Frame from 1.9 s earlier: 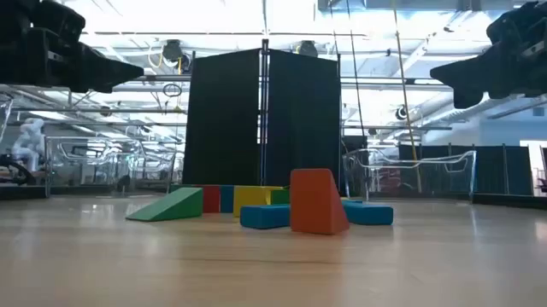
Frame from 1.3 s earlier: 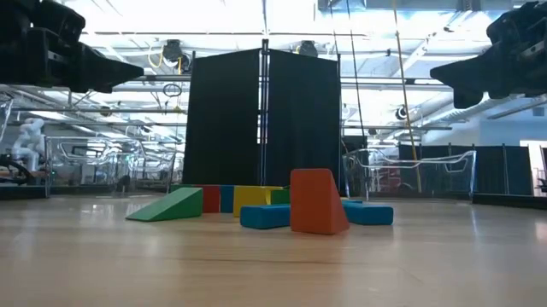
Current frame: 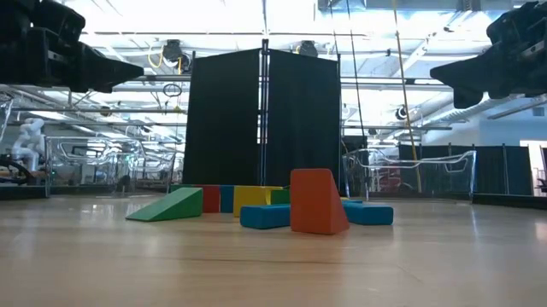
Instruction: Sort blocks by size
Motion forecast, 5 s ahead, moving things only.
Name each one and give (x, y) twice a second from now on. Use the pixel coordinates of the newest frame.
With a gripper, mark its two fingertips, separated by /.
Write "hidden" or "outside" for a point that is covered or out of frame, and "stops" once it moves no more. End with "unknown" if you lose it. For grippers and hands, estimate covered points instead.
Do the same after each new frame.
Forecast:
robot's left gripper: (145, 63)/(145, 63) (145, 41)/(145, 41) (152, 63)/(152, 63) (169, 71)/(169, 71) (193, 77)/(197, 72) (201, 85)/(204, 82) (220, 97)/(226, 94) (233, 88)/(238, 83) (248, 110)/(252, 107) (239, 149)/(241, 150) (240, 151)/(244, 155)
robot's right gripper: (433, 74)/(432, 74) (431, 59)/(431, 59) (420, 63)/(420, 64) (403, 57)/(403, 58) (380, 64)/(380, 65) (378, 82)/(378, 83) (379, 79)/(379, 79) (381, 75)/(381, 75) (366, 73)/(366, 74) (359, 89)/(360, 92) (354, 90)/(357, 96)

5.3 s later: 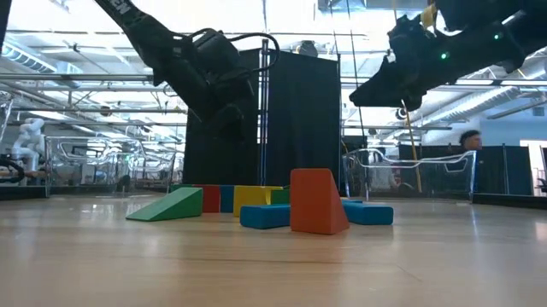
blue rectangular block: hidden hidden hidden hidden hidden hidden (304, 106) (304, 106) (304, 106) (303, 106) (320, 112)
robot's left gripper: (252, 146)/(255, 148) (250, 169)/(250, 170) (247, 184)/(246, 187) (248, 190)/(247, 193) (248, 189)/(249, 189) (264, 145)/(265, 145) (289, 101)/(288, 105) (289, 98)/(289, 102) (288, 98)/(288, 102) stops
robot's right gripper: (350, 98)/(354, 103) (349, 96)/(354, 102) (352, 103)/(357, 109) (352, 102)/(356, 108) (351, 101)/(356, 107) (350, 97)/(355, 110) (349, 92)/(354, 108) (336, 94)/(341, 110) (324, 84)/(332, 110) (307, 94)/(314, 109) (311, 101)/(314, 107)

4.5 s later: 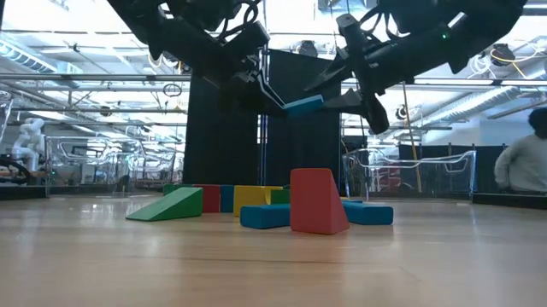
blue rectangular block: (303, 106) (320, 112) (336, 118) (354, 126) (376, 142) (385, 148) (393, 167) (404, 196) stops
robot's left gripper: (287, 101)/(287, 105) (286, 102)/(286, 106) (283, 88)/(285, 96) (273, 104)/(275, 110) (269, 108)/(271, 115) (269, 108)/(271, 114) (268, 108)/(272, 114) (268, 109)/(272, 114) (268, 109)/(272, 114) (268, 108)/(272, 114) (256, 130)/(256, 135)
robot's right gripper: (307, 94)/(314, 109) (311, 101)/(314, 107) (328, 98)/(331, 102) (366, 119)/(370, 121) (384, 135)/(388, 136) (391, 140)/(396, 141) (392, 142)/(401, 143) (391, 142)/(403, 143) (366, 112)/(375, 117) (359, 107)/(363, 115) (355, 111)/(358, 120)

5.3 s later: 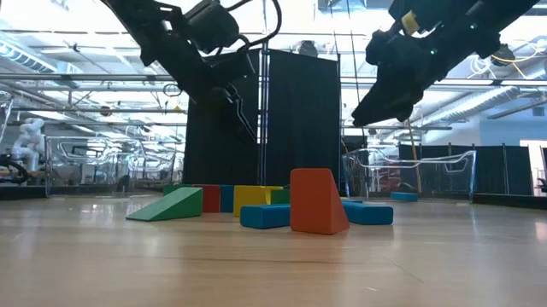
blue rectangular block: hidden hidden hidden hidden hidden (271, 182) (289, 141) (296, 115) (299, 109) (303, 110) (329, 118)
robot's left gripper: (256, 132)/(255, 136) (260, 160)/(258, 163) (263, 180)/(260, 183) (265, 184)/(263, 186) (263, 187)/(262, 187) (268, 181)/(268, 181) (282, 127)/(282, 126) (286, 108)/(286, 106) (291, 101)/(290, 100) (291, 103)/(289, 100) (291, 108)/(290, 106)
robot's right gripper: (354, 117)/(355, 124) (348, 123)/(350, 130) (347, 123)/(349, 129) (344, 120)/(347, 127) (341, 116)/(344, 123) (334, 128)/(338, 135) (315, 105)/(317, 112) (312, 100)/(316, 109) (313, 102)/(316, 108) (314, 104)/(315, 106) (349, 111)/(350, 112)

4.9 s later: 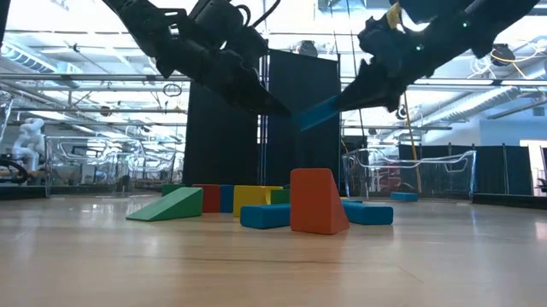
blue rectangular block: (320, 113) (368, 138) (369, 135) (391, 136) (394, 164) (391, 194) stops
robot's left gripper: (291, 106)/(290, 104) (289, 110)/(290, 109) (289, 111)/(289, 110) (289, 111)/(289, 111) (289, 111)/(289, 110) (288, 112)/(288, 112) (283, 119)/(283, 120) (277, 125)/(278, 127) (267, 135)/(268, 135) (276, 128)/(275, 128) (293, 145)/(290, 148)
robot's right gripper: (336, 107)/(337, 108) (380, 131)/(382, 131) (374, 118)/(376, 119) (397, 132)/(399, 131) (399, 156)/(402, 155) (394, 157)/(404, 155) (384, 129)/(393, 130) (379, 90)/(384, 99) (375, 92)/(378, 101) (378, 95)/(380, 104) (388, 100)/(389, 108)

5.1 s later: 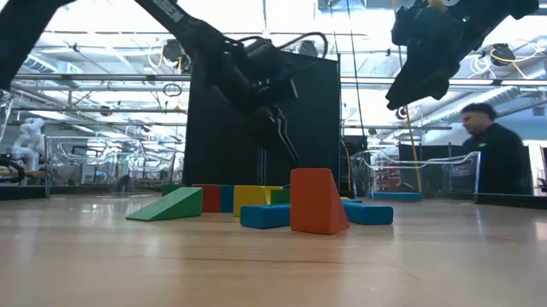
green rectangular block: hidden hidden hidden hidden hidden hidden hidden hidden (319, 155) (320, 145) (326, 136)
robot's left gripper: (297, 150)/(294, 153) (307, 172)/(301, 173) (300, 183)/(296, 184) (297, 186)/(295, 188) (296, 196)/(292, 198) (300, 194)/(297, 197) (299, 193)/(298, 195) (298, 191)/(298, 192) (309, 146)/(308, 147) (303, 133)/(303, 134) (312, 126)/(313, 128)
robot's right gripper: (389, 99)/(390, 108) (395, 98)/(396, 107) (395, 97)/(395, 107) (393, 96)/(395, 106) (393, 95)/(394, 105) (394, 92)/(395, 102) (389, 94)/(394, 104) (383, 123)/(391, 128) (381, 137)/(391, 140) (378, 137)/(385, 153) (358, 117)/(364, 138)

